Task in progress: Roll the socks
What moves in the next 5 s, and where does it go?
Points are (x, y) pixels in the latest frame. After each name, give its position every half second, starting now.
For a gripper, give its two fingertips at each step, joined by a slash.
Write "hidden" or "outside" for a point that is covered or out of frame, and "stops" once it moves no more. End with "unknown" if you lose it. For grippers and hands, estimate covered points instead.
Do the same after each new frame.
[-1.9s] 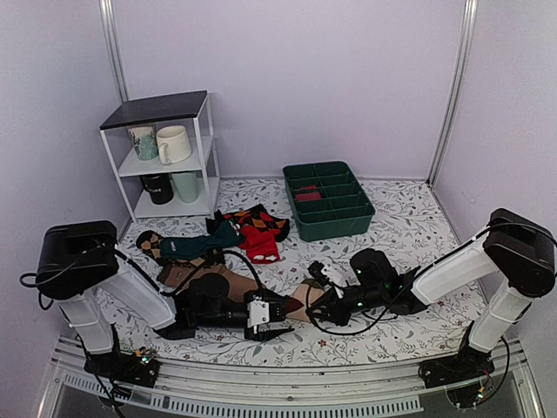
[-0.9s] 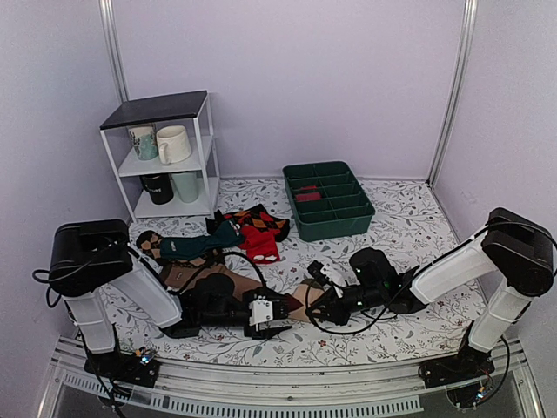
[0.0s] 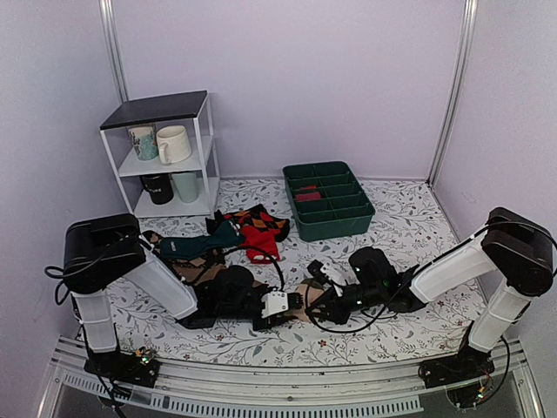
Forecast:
robot's left gripper: (294, 301)/(295, 317) (299, 309)/(299, 313) (306, 314)/(307, 318) (306, 314)/(307, 318) (305, 313)/(306, 317) (300, 309)/(301, 312) (302, 309)/(304, 313) (303, 309)/(304, 313) (303, 310)/(304, 313) (295, 305)/(299, 315) (275, 306)/(278, 328)
robot's right gripper: (308, 314)/(310, 312) (313, 311)/(319, 302) (333, 303)/(343, 289) (325, 297)/(337, 289) (322, 299)/(322, 299) (314, 289)/(315, 288) (323, 285)/(334, 271) (323, 314)/(330, 294) (322, 314)/(326, 301) (320, 308)/(322, 305) (319, 304)/(321, 303)

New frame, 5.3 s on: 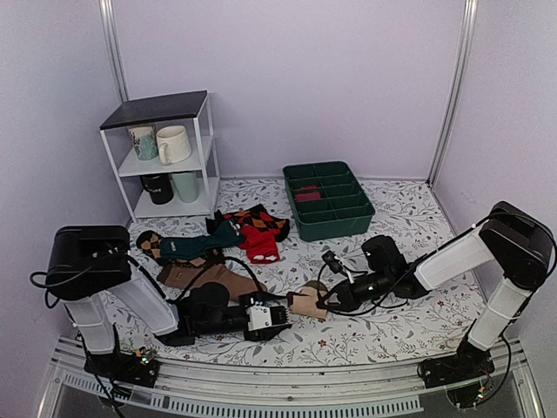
tan sock: (310, 301) (311, 301) (312, 301) (313, 300) (318, 299) (319, 298) (319, 299) (316, 296) (306, 299) (294, 303) (292, 304)
robot's left gripper: (286, 298)/(290, 324) (300, 291)/(304, 318) (300, 296)/(303, 317) (305, 303)/(305, 306) (308, 302)/(308, 306) (308, 302)/(309, 306) (308, 302)/(309, 305) (306, 300)/(307, 303) (291, 294)/(293, 303) (272, 281)/(278, 316) (273, 292)/(276, 325)
robot's right gripper: (320, 304)/(321, 303) (320, 305)/(322, 304) (320, 306)/(322, 305) (320, 304)/(324, 302) (334, 294)/(343, 279) (327, 317)/(335, 293) (317, 315)/(325, 292) (315, 305)/(318, 297) (305, 304)/(307, 302) (294, 308)/(295, 306) (293, 308)/(294, 306)

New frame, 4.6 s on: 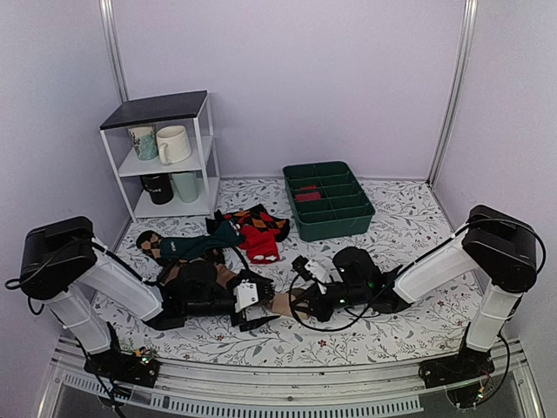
tan sock: (292, 304) (292, 304) (293, 303) (298, 303) (307, 303) (311, 304) (311, 304) (301, 304) (292, 306) stops
robot's left gripper: (272, 282)/(278, 317) (275, 292)/(278, 324) (279, 300)/(280, 312) (288, 303)/(288, 306) (295, 306)/(296, 309) (298, 306)/(298, 309) (298, 306)/(298, 309) (288, 302)/(289, 307) (273, 298)/(274, 316) (276, 296)/(276, 319) (278, 301)/(278, 317)
robot's right gripper: (294, 308)/(295, 306) (293, 308)/(295, 306) (293, 309)/(295, 307) (298, 304)/(303, 298) (325, 314)/(332, 296) (315, 321)/(319, 296) (310, 314)/(314, 301) (303, 309)/(305, 304) (295, 310)/(296, 306) (290, 312)/(291, 309) (290, 313)/(292, 310)

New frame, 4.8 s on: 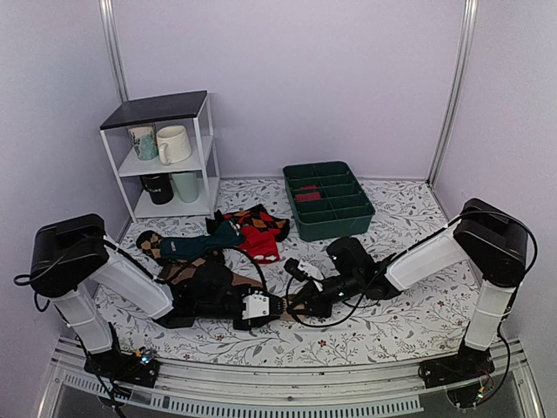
tan sock: (293, 307) (296, 307) (298, 307) (306, 307) (309, 306) (310, 305) (310, 305) (310, 305) (310, 305) (309, 306) (310, 287)
robot's left gripper: (278, 300)/(278, 317) (281, 309)/(281, 310) (291, 306)/(291, 308) (298, 305)/(298, 308) (301, 305)/(301, 307) (301, 303)/(301, 305) (301, 302)/(301, 304) (301, 302)/(301, 304) (301, 302)/(301, 304) (300, 296)/(300, 301) (275, 233)/(285, 267)
robot's right gripper: (290, 313)/(291, 310) (292, 312)/(293, 309) (299, 310)/(304, 300) (312, 310)/(324, 294) (315, 313)/(331, 294) (321, 299)/(336, 282) (319, 304)/(334, 291) (313, 304)/(327, 294) (315, 309)/(321, 305) (315, 308)/(318, 307) (316, 304)/(319, 302)

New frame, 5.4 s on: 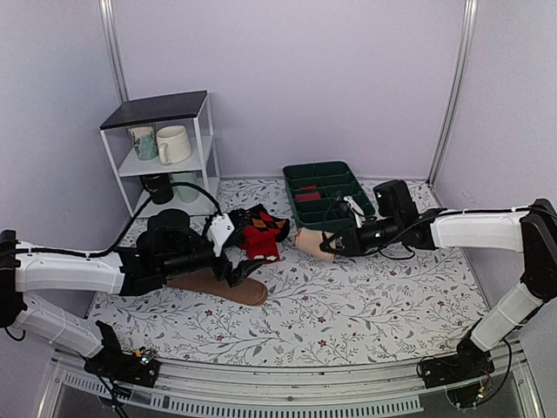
tan sock: (315, 244) (339, 185) (337, 183) (335, 197) (330, 213) (320, 227) (314, 232) (305, 211) (303, 207) (304, 218) (304, 221)
green divided bin: (328, 201) (328, 201) (328, 201) (328, 201) (327, 204) (325, 214) (322, 220) stops
maroon rolled sock: (307, 197) (307, 197) (307, 197) (307, 197) (307, 199) (305, 207) (305, 212) hidden hidden (305, 212) (305, 212)
robot's left gripper: (244, 225)/(264, 260) (233, 201)/(260, 228) (232, 202)/(259, 228) (236, 207)/(262, 235) (235, 211)/(260, 239) (235, 212)/(259, 240) stops
robot's right gripper: (323, 246)/(326, 244) (345, 173)/(349, 171) (343, 184)/(346, 179) (343, 199)/(345, 194) (336, 217)/(338, 211) (327, 235)/(329, 228) (320, 236)/(323, 230) (310, 214)/(314, 209) (306, 212)/(309, 206) (311, 223)/(314, 218) (310, 227)/(313, 221)

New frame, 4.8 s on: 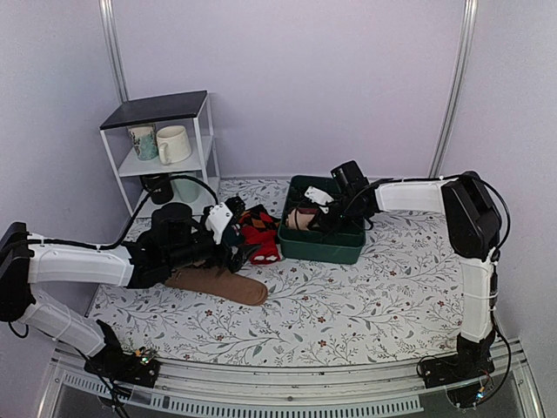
tan sock: (304, 220) (304, 223) (318, 242) stops
green divided bin: (322, 220) (323, 221) (340, 239) stops
maroon rolled sock: (305, 212) (305, 212) (321, 227) stops
robot's left gripper: (236, 215)/(259, 244) (235, 215)/(258, 244) (236, 215)/(259, 244) (236, 215)/(259, 245) (236, 216)/(259, 245) (236, 216)/(259, 245) (236, 215)/(259, 245) (236, 216)/(259, 245) (236, 218)/(259, 246) (227, 211)/(255, 234) (214, 208)/(245, 223)
robot's right gripper: (311, 226)/(314, 221) (311, 231)/(314, 226) (325, 250)/(328, 245) (321, 249)/(326, 246) (322, 250)/(330, 243) (322, 249)/(333, 241) (326, 247)/(337, 239) (328, 233)/(330, 231) (324, 250)/(326, 248) (322, 232)/(325, 231) (325, 233)/(329, 231)

